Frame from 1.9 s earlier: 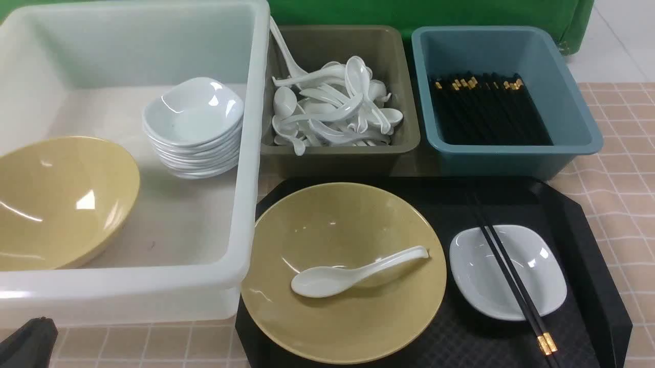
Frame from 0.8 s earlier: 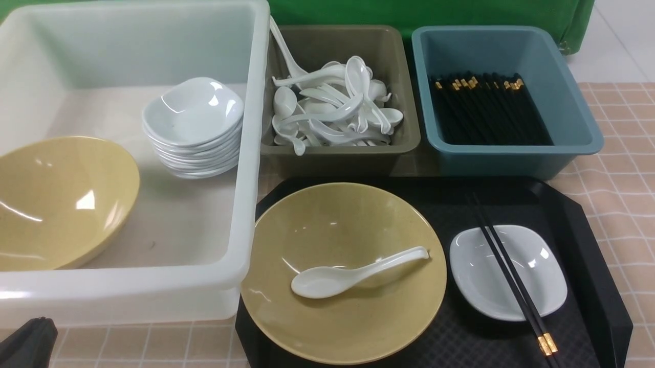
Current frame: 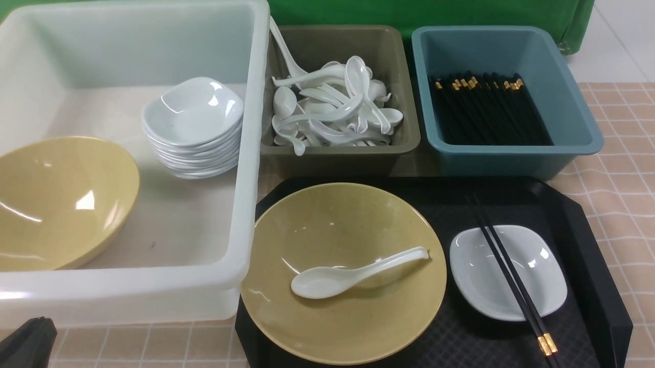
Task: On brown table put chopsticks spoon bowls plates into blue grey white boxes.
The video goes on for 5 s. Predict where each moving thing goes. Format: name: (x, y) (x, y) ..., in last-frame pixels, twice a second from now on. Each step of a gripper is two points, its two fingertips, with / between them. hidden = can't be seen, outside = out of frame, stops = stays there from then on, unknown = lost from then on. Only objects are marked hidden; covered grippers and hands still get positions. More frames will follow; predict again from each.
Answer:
black chopsticks with gold bands: (514, 278) (514, 278) (514, 278) (514, 278) (515, 279) (515, 280) (536, 271) (541, 164) (517, 137) (493, 110) (493, 110)
robot's left gripper: (46, 331)/(46, 331) (48, 293)/(48, 293) (38, 270)/(39, 270) (56, 195)/(56, 195) (242, 222)/(242, 222) (287, 229)/(287, 229) (294, 215)/(294, 215) (347, 152)/(347, 152) (346, 91)/(346, 92) (340, 105)/(341, 106) (229, 177)/(229, 177)
robot's right gripper: outside outside outside outside (551, 251)/(555, 247) (496, 288)/(535, 263) (516, 284)/(521, 280) (514, 128)/(520, 125) (504, 34)/(509, 33) (497, 70)/(524, 66) (468, 90)/(499, 65)

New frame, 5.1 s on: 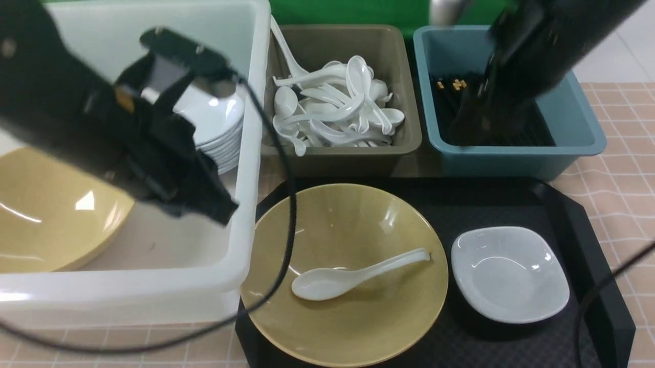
white soup spoon: (353, 274) (353, 274) (353, 269) (329, 44) (336, 85) stops
large tan bowl: (344, 273) (344, 273) (344, 273) (344, 273) (344, 273) (344, 273) (344, 273) (348, 265) (308, 214) (79, 170) (37, 193)
robot's left gripper: (219, 200)/(219, 201) (243, 252)/(243, 252) (259, 239)/(259, 239) (214, 132)/(214, 132) (248, 124)/(248, 124) (304, 156)/(319, 167) (302, 182)/(331, 210) (322, 220)/(330, 229) (257, 122)/(257, 122) outside outside
robot's right gripper: (457, 141)/(480, 107) (384, 278)/(377, 234) (382, 278)/(380, 266) (354, 70)/(358, 60) (329, 66)/(358, 47) outside (521, 20)/(540, 1) (514, 65)/(529, 47) (455, 77)/(457, 73) (381, 72)/(383, 68) (390, 75)/(392, 71)

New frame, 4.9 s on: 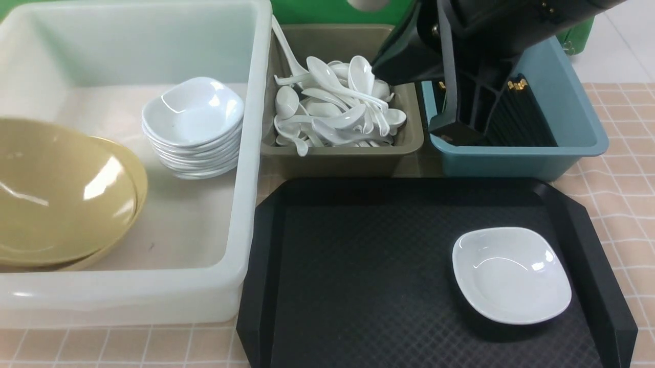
small white dish: (511, 275) (511, 275) (511, 275) (511, 275) (503, 265) (482, 240) (387, 194) (272, 142) (183, 102) (192, 110) (192, 110)
robot's left gripper: outside outside (234, 80)/(238, 82) (428, 232)/(443, 243) (444, 234)/(483, 251) (473, 234)/(475, 235) (243, 2)/(243, 2) (110, 48)/(110, 48) (141, 94)/(153, 93) (67, 3)/(104, 2) (43, 52)/(43, 52)
robot's right gripper: (386, 73)/(387, 68) (404, 70)/(405, 65) (544, 106)/(547, 103) (644, 199)/(647, 196) (643, 188)/(646, 185) (638, 180)/(641, 176) (471, 154)/(473, 150) (327, 124)/(329, 119) (334, 121)/(335, 116) (377, 115)/(379, 109) (510, 116)/(514, 109)

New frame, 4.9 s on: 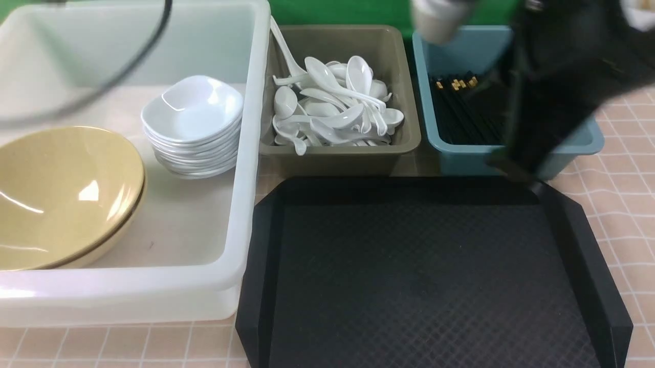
robot's left gripper: outside (6, 233)/(6, 233) outside outside outside outside outside outside outside (43, 331)/(43, 331) (43, 331)/(43, 331)
robot's right gripper: (480, 101)/(484, 95) (579, 143)/(585, 134) (589, 156)/(596, 145) (580, 176)/(587, 163) outside outside stops

